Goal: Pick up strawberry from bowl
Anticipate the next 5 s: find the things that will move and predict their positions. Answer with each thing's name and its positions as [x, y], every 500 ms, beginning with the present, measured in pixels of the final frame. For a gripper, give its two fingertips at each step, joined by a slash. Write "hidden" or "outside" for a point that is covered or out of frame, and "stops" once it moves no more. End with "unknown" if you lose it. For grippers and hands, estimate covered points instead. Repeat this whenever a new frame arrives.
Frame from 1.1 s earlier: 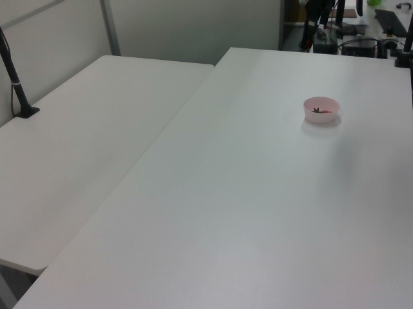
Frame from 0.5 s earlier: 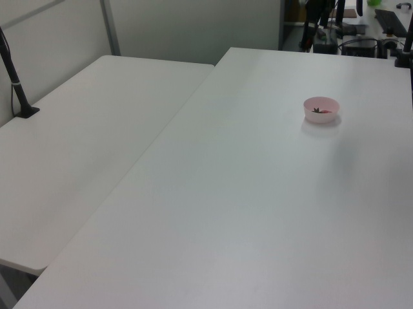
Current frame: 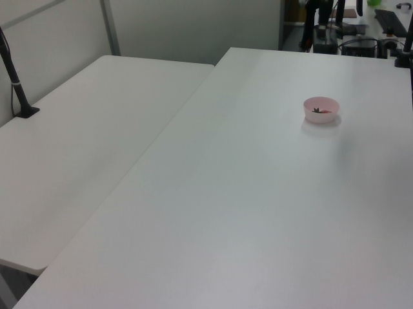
red strawberry: [322, 114] [322, 114] [322, 114] [321, 114] [319, 116] [319, 117] [319, 117] [319, 118] [319, 118] [321, 115] [329, 84]
gripper: [323, 26]/[321, 37] [322, 61]/[330, 73] [324, 94]/[329, 105] [325, 99]/[329, 110] [324, 100]/[327, 111] [323, 100]/[327, 110] [320, 105]/[323, 113] [319, 112]/[322, 119] [320, 117]/[323, 123] [321, 115]/[322, 120] [328, 85]/[329, 88]

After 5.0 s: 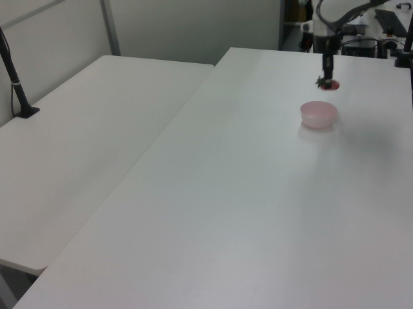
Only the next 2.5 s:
red strawberry: [328, 84] [347, 67] [342, 79] [341, 81] stops
gripper: [327, 86]/[328, 90] [347, 66]/[347, 70] [341, 78]/[341, 83] [340, 67]/[338, 78] [344, 29]/[338, 40] [342, 20]/[337, 28]

